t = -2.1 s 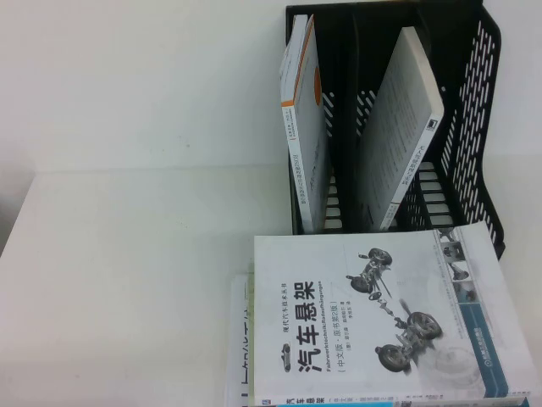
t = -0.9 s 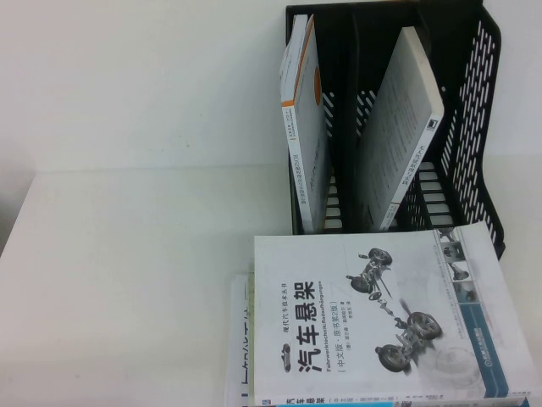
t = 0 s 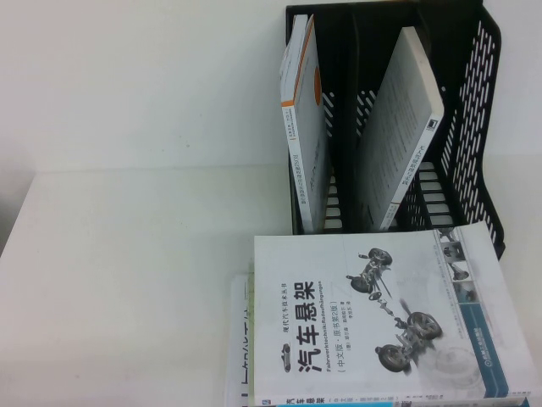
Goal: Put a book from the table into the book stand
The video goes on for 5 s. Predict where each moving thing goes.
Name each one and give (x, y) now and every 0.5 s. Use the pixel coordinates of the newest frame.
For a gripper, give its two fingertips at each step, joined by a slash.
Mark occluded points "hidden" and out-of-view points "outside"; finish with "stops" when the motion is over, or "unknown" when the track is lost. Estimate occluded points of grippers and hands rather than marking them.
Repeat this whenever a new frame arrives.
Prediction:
white and teal car suspension book: (384, 315) (384, 315) (384, 315) (384, 315) (384, 315) (384, 315) (384, 315) (384, 315) (384, 315) (382, 314) (361, 311)
robot's left gripper: outside outside outside outside outside outside outside (92, 277)/(92, 277) (195, 281)/(195, 280) (198, 274)/(198, 274) (197, 268)/(197, 268)
robot's right gripper: outside outside outside outside outside outside outside outside outside (530, 338)/(530, 339) (504, 318)/(504, 318)

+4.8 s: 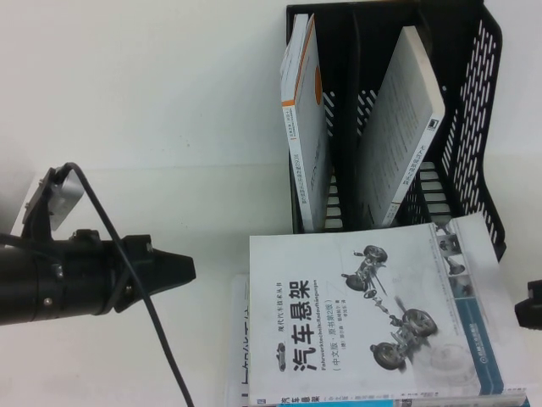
white and teal car suspension book: (380, 312) (332, 309) (323, 307) (313, 305) (304, 304) (286, 290) (256, 256) (256, 234) (257, 212) (259, 178) (297, 105)
thin grey book with white spine: (398, 129) (398, 129) (398, 129) (398, 129) (398, 129) (398, 129) (398, 129) (385, 131) (372, 133) (368, 136) (369, 137)
robot's left gripper: (198, 270)/(198, 270) (194, 265)/(199, 260) (172, 296)/(193, 262) (189, 324)/(202, 285) (230, 330)/(243, 295) (236, 326)/(239, 319) (211, 256)/(216, 251) (191, 236)/(197, 231) (201, 215)/(207, 208) (204, 193)/(210, 186) (225, 101)/(233, 93)
robot's right gripper: (515, 317)/(516, 317) (460, 322)/(461, 322) (438, 305)/(438, 305) (437, 305)/(437, 305) (422, 303)/(423, 303) (423, 305)/(423, 305) (484, 247)/(484, 247) (442, 135)/(443, 135) (360, 118)/(360, 118) (379, 50)/(380, 49) outside

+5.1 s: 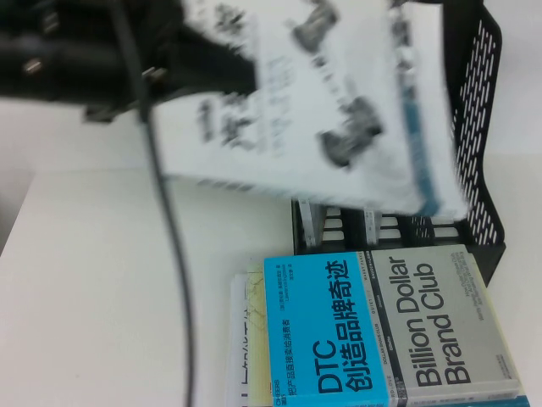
white and teal car suspension book: (307, 89) (408, 61) (428, 111) (443, 126) (513, 63) (500, 57) (475, 81) (453, 101) (430, 98) (412, 97) (410, 109)
robot's left gripper: (251, 85)/(259, 76) (364, 42)/(375, 32) (391, 99)/(402, 92) (420, 103)/(433, 98) outside outside (451, 54)/(466, 51) (445, 73)/(459, 71) (432, 67)/(446, 67) (373, 72)/(385, 71) (368, 74)/(381, 72)

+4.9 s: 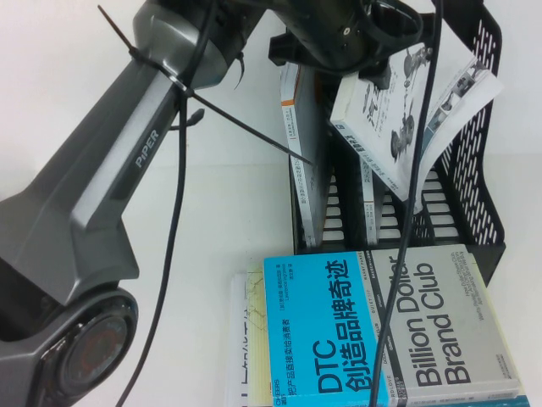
white and teal car suspension book: (409, 107) (413, 118) (417, 129) (421, 137) (427, 139) (447, 132) (474, 123) stops
robot's left gripper: (376, 78)/(388, 77) (365, 56)/(377, 54) (392, 97)/(405, 93) (386, 110)/(397, 105) (408, 129)/(418, 124) (459, 105)/(500, 82) (405, 53)/(433, 46) outside outside (47, 86)/(48, 86) (66, 220)/(67, 220)

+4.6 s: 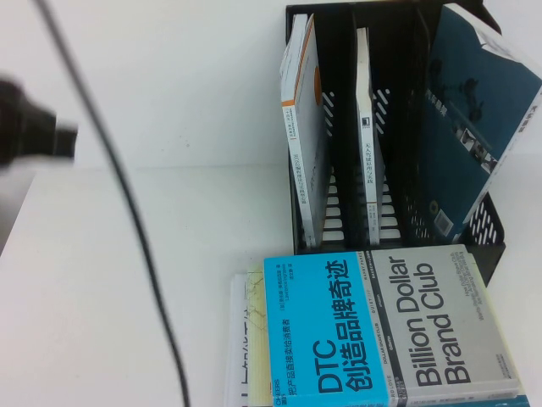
robot's left gripper: (53, 124)/(53, 124) (81, 228)/(81, 228) (104, 227)/(104, 227) (104, 222)/(104, 222) (101, 242)/(101, 242) (4, 333)/(4, 333) outside outside outside outside outside

